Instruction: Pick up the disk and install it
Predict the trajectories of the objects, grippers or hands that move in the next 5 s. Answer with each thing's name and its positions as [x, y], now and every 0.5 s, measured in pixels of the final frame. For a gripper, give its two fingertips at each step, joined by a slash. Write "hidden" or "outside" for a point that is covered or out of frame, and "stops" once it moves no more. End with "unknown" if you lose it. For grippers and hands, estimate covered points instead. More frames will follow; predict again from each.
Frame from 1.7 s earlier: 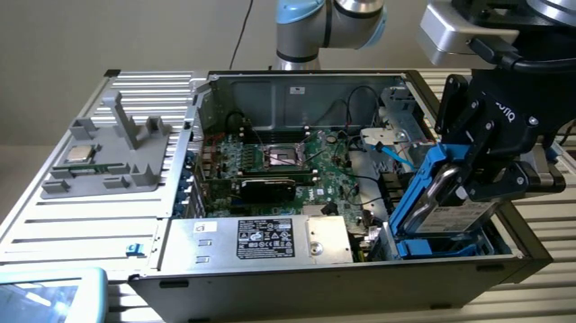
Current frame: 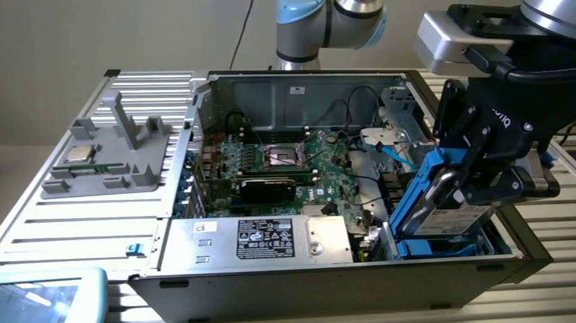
hard disk in blue caddy: [445, 202] [445, 203] [444, 204] [444, 205] [434, 218] [424, 232] [417, 243] stops
gripper: [436, 181]/[446, 203] [436, 182]/[446, 204] [435, 183]/[445, 205] [435, 183]/[445, 205] [434, 179]/[447, 208] [434, 177]/[449, 210] [435, 177]/[450, 210] [435, 177]/[450, 210] [435, 177]/[450, 209] [438, 176]/[453, 208] [444, 175]/[459, 208]

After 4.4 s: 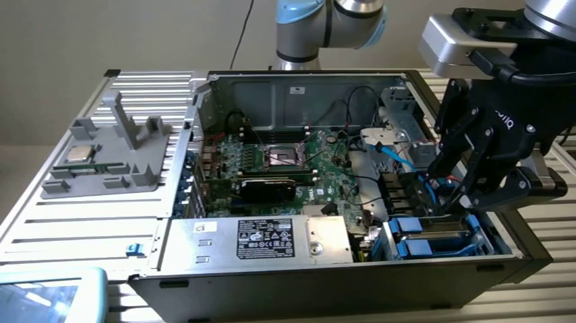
gripper: [437, 176]/[452, 208] [443, 175]/[458, 208] [448, 174]/[464, 207] [451, 171]/[470, 209] [460, 171]/[479, 209] [470, 171]/[490, 208] [474, 170]/[494, 207] [472, 169]/[491, 205] [466, 164]/[484, 198] [462, 163]/[479, 196] [459, 165]/[475, 198]

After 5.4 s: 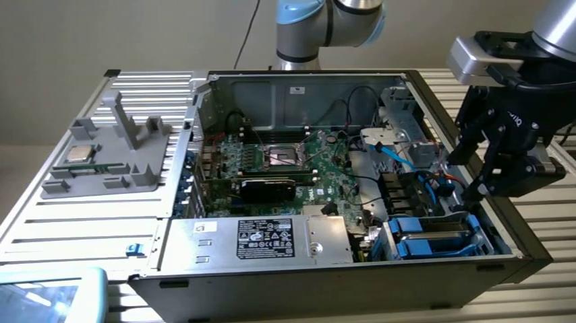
gripper: [456, 164]/[471, 196] [451, 163]/[465, 193] [449, 163]/[462, 193] [449, 163]/[460, 193] [442, 164]/[452, 194] [444, 165]/[453, 194] [444, 165]/[452, 195] [441, 165]/[448, 194] [440, 164]/[446, 193] stops

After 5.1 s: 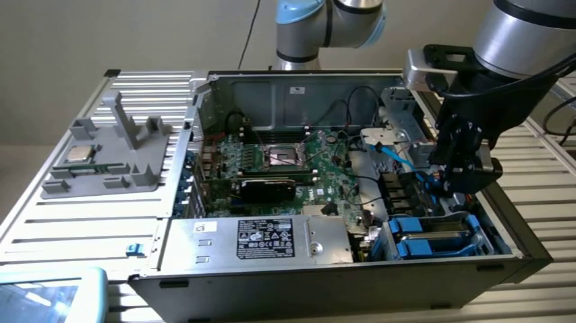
gripper: [436, 163]/[442, 192] [436, 164]/[441, 193] [436, 164]/[440, 193] [436, 170]/[439, 189] [436, 172]/[439, 188] [436, 173]/[439, 190] [435, 172]/[438, 189] [434, 174]/[437, 190] [431, 175]/[434, 192] stops

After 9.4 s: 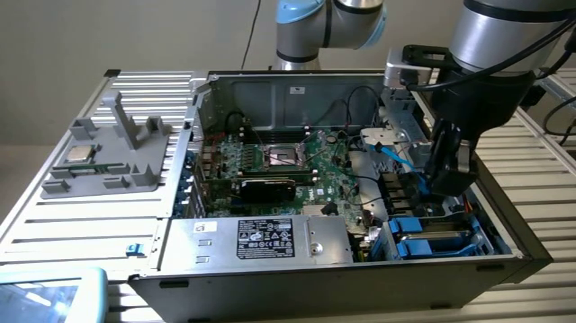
gripper: [432, 174]/[432, 198] [434, 171]/[434, 195] [436, 166]/[437, 190] [438, 160]/[439, 185] [440, 156]/[441, 181] [441, 154]/[442, 178] stops

